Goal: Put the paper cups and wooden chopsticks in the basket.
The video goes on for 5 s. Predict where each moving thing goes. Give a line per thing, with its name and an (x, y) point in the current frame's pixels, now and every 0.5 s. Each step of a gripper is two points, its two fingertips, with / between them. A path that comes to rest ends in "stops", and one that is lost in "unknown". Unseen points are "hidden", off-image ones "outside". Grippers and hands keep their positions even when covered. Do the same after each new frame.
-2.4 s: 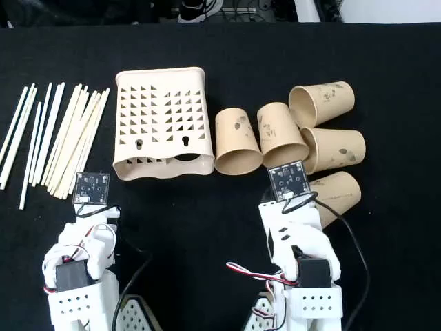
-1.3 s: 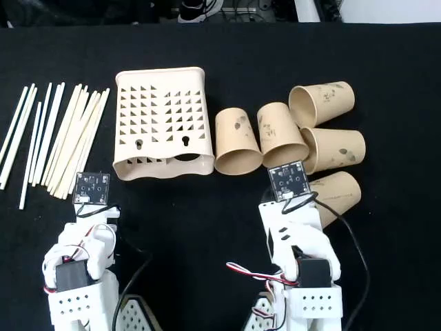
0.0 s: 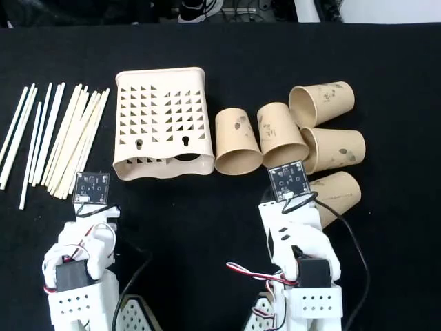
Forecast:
beige plastic basket: (163, 123) (163, 123) (163, 123) (163, 123) (163, 123) (164, 123) (167, 124) (163, 142) (164, 168) (158, 186) (157, 187)
left gripper: (99, 214)/(105, 214) (99, 204)/(119, 200) (100, 195)/(133, 187) (101, 186)/(145, 177) (102, 179)/(143, 173) (104, 164)/(131, 158) (115, 157)/(124, 155) (104, 145)/(114, 145) (102, 144)/(112, 143) (83, 153)/(135, 151) (33, 179)/(85, 160)
right gripper: (269, 189)/(276, 188) (269, 200)/(277, 198) (270, 211)/(277, 208) (270, 219)/(278, 216) stops

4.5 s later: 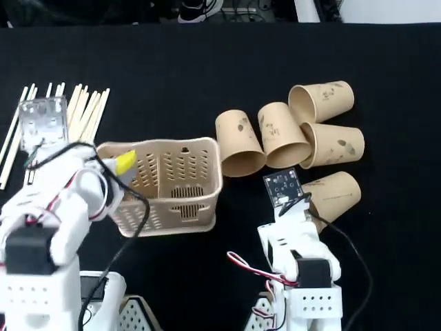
brown paper cup: (239, 143) (239, 143) (239, 143) (239, 143) (239, 143) (228, 146) (244, 127) (226, 141) (209, 156) (191, 170) (188, 170)
left gripper: (83, 153)/(135, 151) (33, 179)/(85, 160) (6, 210)/(35, 190) (29, 233)/(41, 229) (47, 235)/(56, 231) (47, 235)/(56, 231) (47, 235)/(56, 231) (46, 237)/(55, 234) (46, 239)/(54, 236) stops
right gripper: (270, 219)/(278, 216) (270, 219)/(278, 216) (264, 216)/(274, 208) (248, 201)/(267, 168) (240, 170)/(256, 142) (243, 157)/(249, 146) (259, 138)/(266, 132) (243, 140)/(250, 135) (226, 142)/(234, 137) (210, 143)/(218, 139) (214, 147)/(235, 126)

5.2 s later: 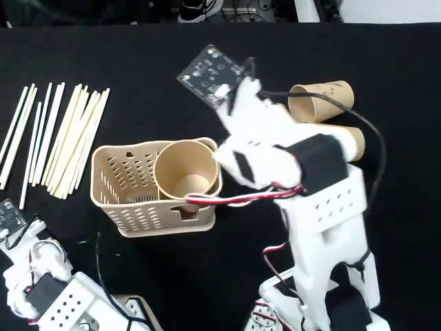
brown paper cup: (283, 135) (282, 136) (280, 137) (275, 144) (277, 158) (242, 162) (201, 173) (192, 170) (185, 168) stops
right gripper: (216, 149)/(243, 121) (277, 146)/(304, 116) (286, 155)/(303, 136) (287, 153)/(294, 145) (289, 159)/(297, 152) (268, 150)/(277, 143) (224, 146)/(231, 140) (213, 144)/(220, 139) (237, 134)/(255, 117) (289, 110)/(318, 82) (305, 100)/(329, 82)

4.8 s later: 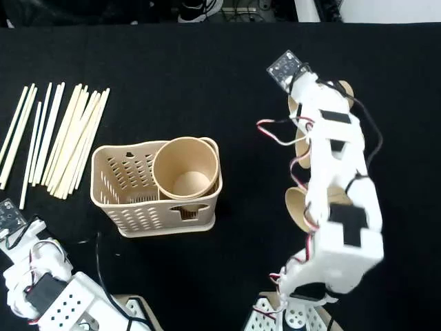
brown paper cup: (320, 103) (321, 96) (322, 88) (292, 79) (229, 178) (203, 197) (191, 184) (183, 165) stops
brown paper cup: (330, 145) (330, 143) (329, 141) (329, 137) (329, 137) (329, 137) (329, 137) (329, 137) (329, 137) (329, 137) (326, 131)
right gripper: (300, 103)/(328, 83) (312, 94)/(331, 82) (324, 85)/(334, 80) (313, 69)/(322, 66) (255, 154)/(262, 145) (224, 168)/(231, 159) (210, 158)/(221, 147) (208, 149)/(227, 129) (249, 143)/(281, 107) (290, 134)/(331, 105) (310, 123)/(342, 108)

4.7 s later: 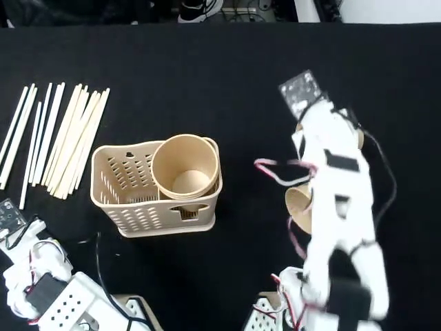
brown paper cup: (329, 137) (324, 127) (320, 115) (286, 106) (219, 147) (189, 169) (190, 161) (186, 160) (182, 162) (184, 163) (185, 164)
right gripper: (303, 130)/(347, 109) (315, 118)/(339, 107) (328, 104)/(336, 102) (308, 94)/(318, 92) (243, 122)/(253, 117) (210, 140)/(220, 134) (209, 143)/(219, 136) (208, 151)/(235, 120) (230, 164)/(266, 124) (267, 182)/(302, 150) (299, 197)/(334, 171)

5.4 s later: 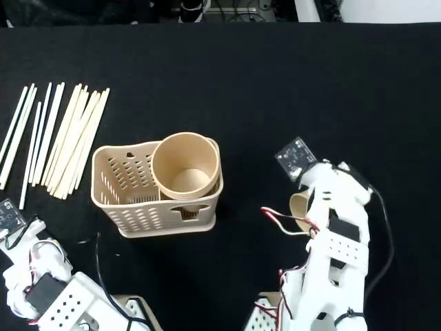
brown paper cup: (187, 170) (187, 170) (187, 170) (187, 170) (187, 170) (187, 170) (187, 170) (184, 161) (181, 158) (184, 170) (184, 170)
brown paper cup: (186, 168) (186, 168) (186, 168) (186, 168) (186, 168) (186, 168) (186, 168) (183, 158) (181, 155) (183, 168) (183, 168)
brown paper cup: (186, 166) (186, 166) (186, 166) (186, 166) (186, 166) (186, 166) (186, 166) (183, 155) (180, 152) (183, 165) (183, 165)
brown paper cup: (185, 164) (185, 164) (185, 164) (185, 164) (185, 164) (185, 164) (185, 164) (182, 152) (179, 150) (182, 163) (182, 163)
brown paper cup: (325, 205) (325, 205) (323, 198) (321, 191) (282, 173) (233, 151) (183, 130) (187, 137) (186, 141) (192, 148) (192, 154)
right gripper: (309, 199)/(347, 174) (307, 197)/(343, 173) (311, 188)/(335, 173) (314, 180)/(326, 173) (283, 158)/(294, 153) (244, 133)/(255, 128) (205, 107)/(216, 103) (205, 118)/(215, 112) (205, 123)/(215, 117) (214, 125)/(225, 119) (213, 139)/(223, 133)

